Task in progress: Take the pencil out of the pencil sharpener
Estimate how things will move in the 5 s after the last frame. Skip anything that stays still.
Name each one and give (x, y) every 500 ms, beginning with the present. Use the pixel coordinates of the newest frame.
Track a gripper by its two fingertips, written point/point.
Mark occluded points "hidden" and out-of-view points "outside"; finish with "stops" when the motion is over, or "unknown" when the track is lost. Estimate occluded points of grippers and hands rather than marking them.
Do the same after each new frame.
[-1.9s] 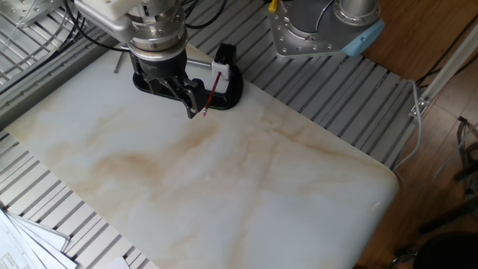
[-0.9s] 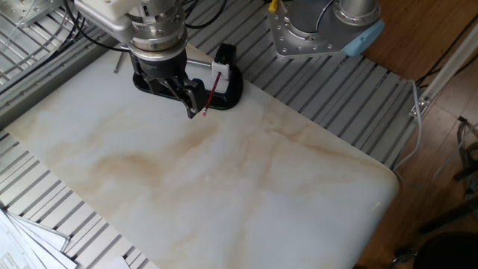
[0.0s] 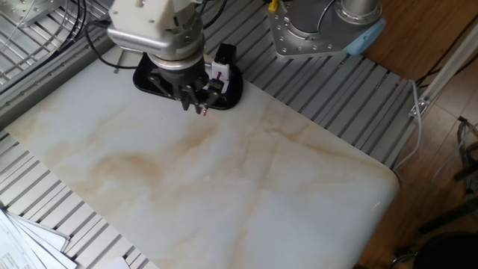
gripper: (201, 108)/(187, 105) (209, 109)/(189, 105) (210, 108)/(192, 105) (209, 111)/(190, 107) (212, 120)/(192, 116) (210, 115)/(190, 111) (208, 113)/(188, 109) (205, 107)/(186, 102) (198, 101)/(180, 97) (205, 105)/(187, 101) (212, 105)/(195, 101)

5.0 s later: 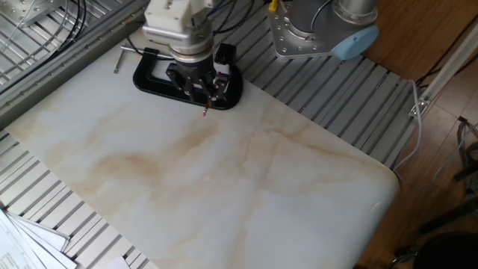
red pencil with eraser: (213, 93) (213, 93) (213, 93) (212, 94) (212, 99) (212, 105) (214, 108) (219, 121) (220, 135) (218, 142) (223, 146)
gripper: (212, 105)/(195, 101) (217, 103)/(200, 100) (215, 106)/(202, 103) (208, 107)/(207, 107) (208, 115)/(207, 114) (207, 123)/(206, 123) (209, 123)/(208, 123) (214, 142)/(213, 142) (211, 154)/(211, 153) (210, 163)/(209, 163) (217, 167)/(202, 159)

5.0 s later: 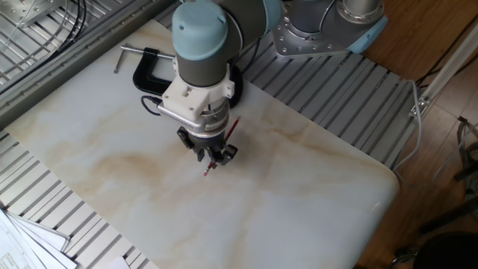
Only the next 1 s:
gripper: (217, 167)/(202, 159) (218, 166)/(202, 158) (211, 152)/(210, 151)

